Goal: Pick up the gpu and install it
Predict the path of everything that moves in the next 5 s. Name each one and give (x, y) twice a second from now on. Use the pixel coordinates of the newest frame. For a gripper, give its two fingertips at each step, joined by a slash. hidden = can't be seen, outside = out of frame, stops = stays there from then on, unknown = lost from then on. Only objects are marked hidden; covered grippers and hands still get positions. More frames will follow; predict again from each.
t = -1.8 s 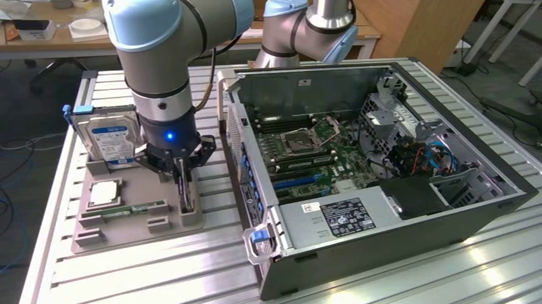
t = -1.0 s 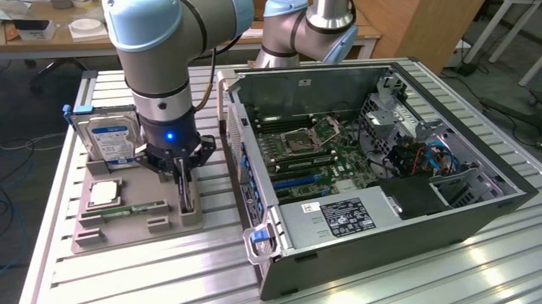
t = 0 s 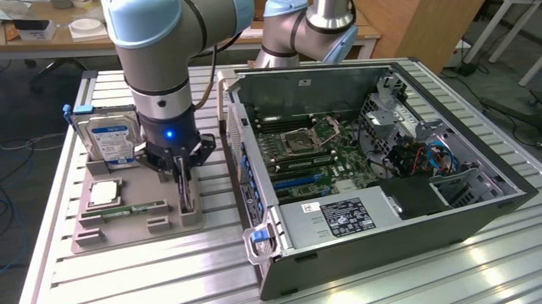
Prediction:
graphics card: (183, 179) (182, 174) (180, 170) (179, 164) (178, 159) (177, 155) (176, 151) (175, 145) (174, 139) (173, 133) (172, 127)
gripper: (188, 178)/(179, 179) (187, 173)/(178, 175) (186, 169)/(177, 170) (186, 164)/(176, 166) (185, 159)/(175, 160) (184, 155)/(174, 157) (183, 150)/(173, 152) (182, 145)/(172, 147) (181, 140)/(171, 142) (180, 134)/(169, 135) (179, 127)/(168, 129)

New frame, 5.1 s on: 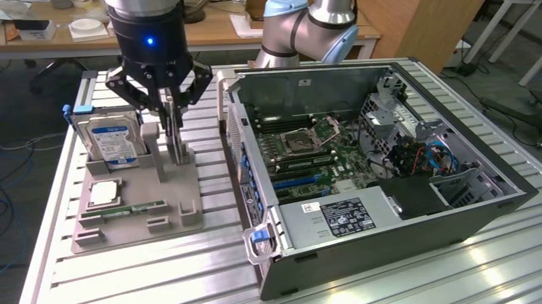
graphics card: (172, 126) (170, 120) (169, 115) (169, 110) (169, 106) (169, 102) (169, 99) (174, 97) (178, 98) (185, 98) (194, 97)
gripper: (179, 126)/(167, 127) (178, 120)/(166, 121) (177, 115)/(165, 117) (176, 111)/(164, 112) (175, 106)/(163, 107) (174, 100)/(162, 102) (176, 100)/(164, 101) (182, 99)/(169, 101) (186, 102)/(174, 103) (190, 101)/(178, 102) (199, 100)/(187, 102)

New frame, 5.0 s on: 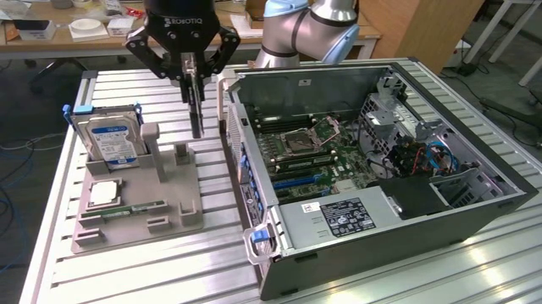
graphics card: (194, 97) (205, 96) (215, 95) (225, 94) (234, 94) (241, 93) (249, 93) (257, 92) (264, 92) (271, 91) (280, 91)
gripper: (199, 100)/(187, 102) (210, 100)/(198, 101) (219, 99)/(208, 100) (228, 98)/(216, 99) (235, 98)/(224, 99) (242, 97)/(231, 98) (250, 97)/(239, 98) (256, 96)/(246, 97) (263, 96)/(252, 97) (270, 95)/(260, 96) (278, 94)/(268, 95)

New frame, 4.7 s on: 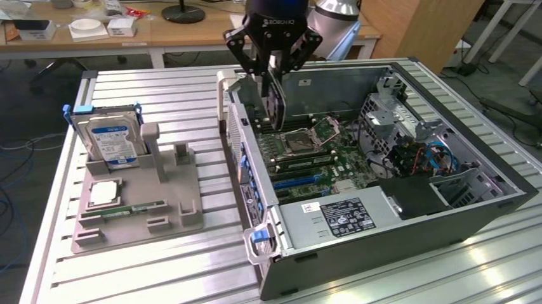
graphics card: (274, 91) (284, 90) (293, 89) (302, 89) (311, 88) (319, 87) (325, 87) (331, 87) (337, 86) (343, 86) (344, 86)
gripper: (273, 95)/(263, 96) (282, 94)/(272, 95) (291, 93)/(281, 94) (300, 93)/(290, 94) (309, 92)/(299, 93) (317, 92)/(307, 93) (326, 91)/(317, 92) (333, 91)/(324, 91) (340, 90)/(331, 91) (344, 90)/(335, 91) (344, 90)/(335, 91)

